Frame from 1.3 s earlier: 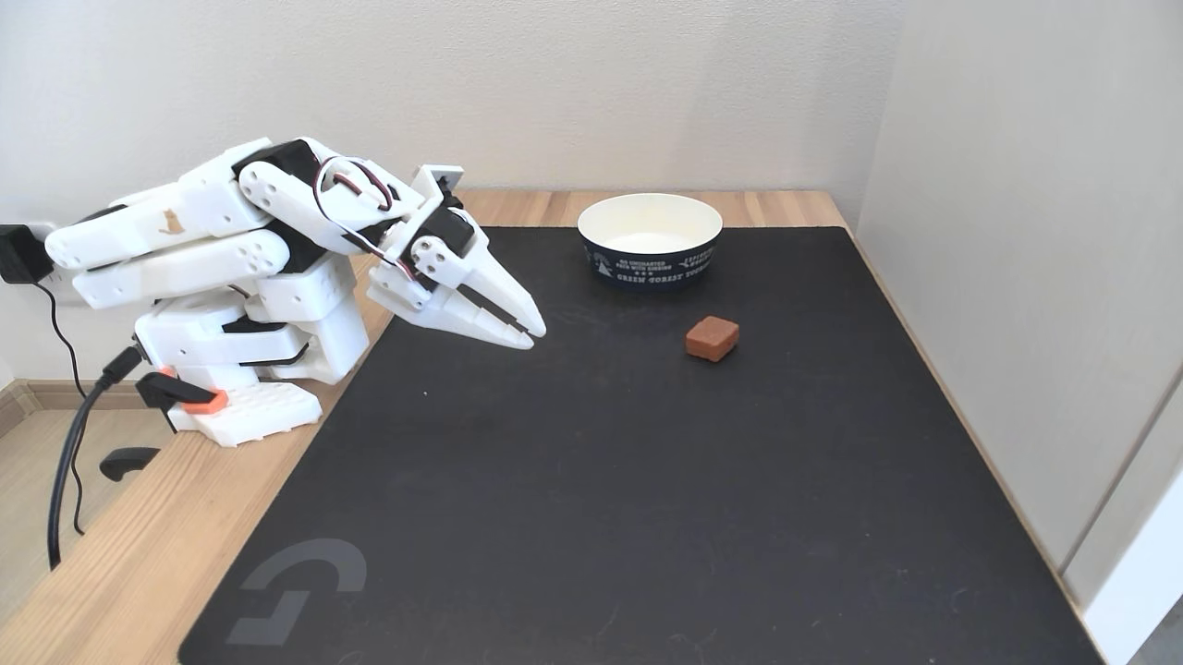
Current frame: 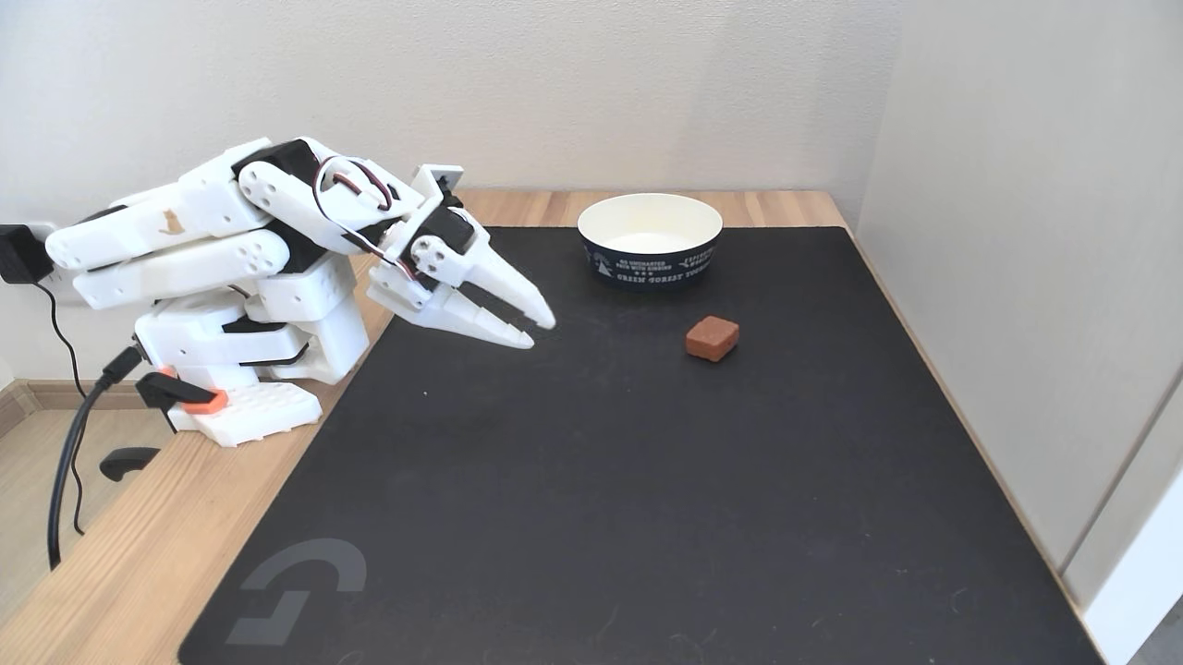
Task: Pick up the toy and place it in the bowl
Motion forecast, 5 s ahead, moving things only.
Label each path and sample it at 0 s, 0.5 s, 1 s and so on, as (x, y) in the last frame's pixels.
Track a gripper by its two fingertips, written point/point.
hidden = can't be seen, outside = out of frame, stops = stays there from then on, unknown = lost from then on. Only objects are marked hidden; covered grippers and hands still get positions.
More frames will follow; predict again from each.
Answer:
brown toy block: (712, 338) (712, 338) (712, 338) (712, 338) (712, 338) (712, 338) (712, 338) (706, 336) (704, 307) (732, 170) (714, 182)
gripper: (538, 343)/(549, 328) (539, 340)/(576, 293) (539, 339)/(578, 291) (529, 329)/(567, 292) (606, 235)/(662, 215) (687, 300)/(743, 311) (688, 327)/(740, 343) (695, 343)/(747, 358) (692, 343)/(699, 346) (745, 163)/(752, 161) (665, 197)/(671, 196)

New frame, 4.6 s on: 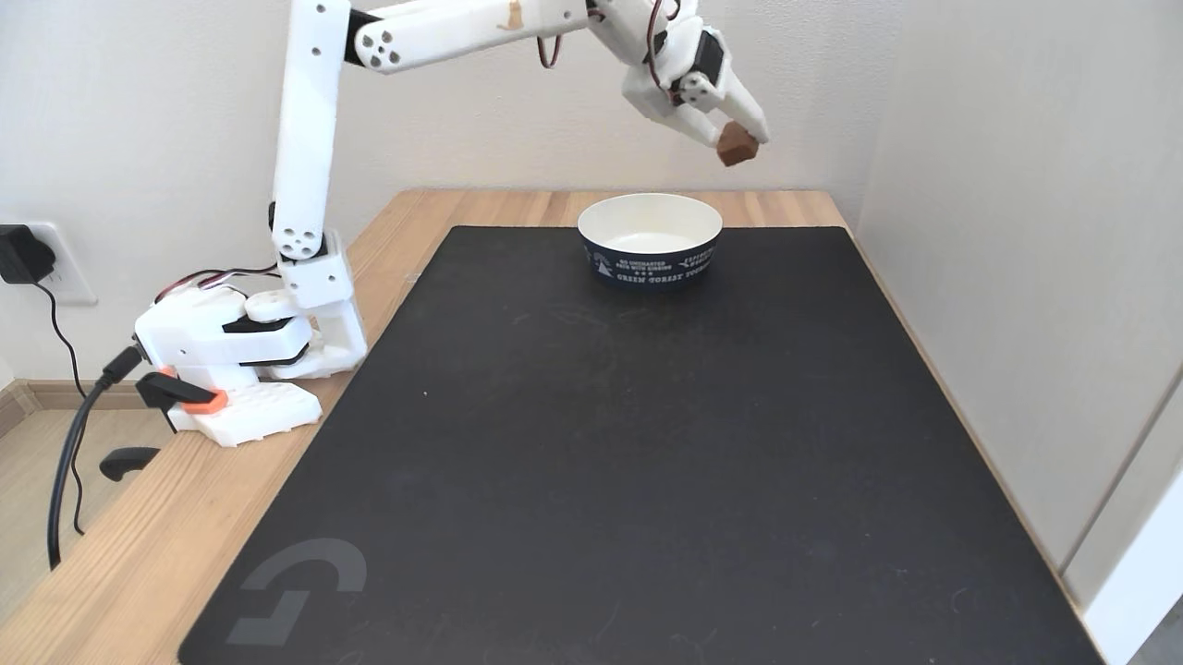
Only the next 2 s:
brown toy block: (737, 142) (708, 192) (678, 242) stops
gripper: (734, 140)/(741, 137) (659, 209)/(664, 209) (672, 157)/(696, 150) (640, 184)/(641, 183) (549, 339)/(549, 338)

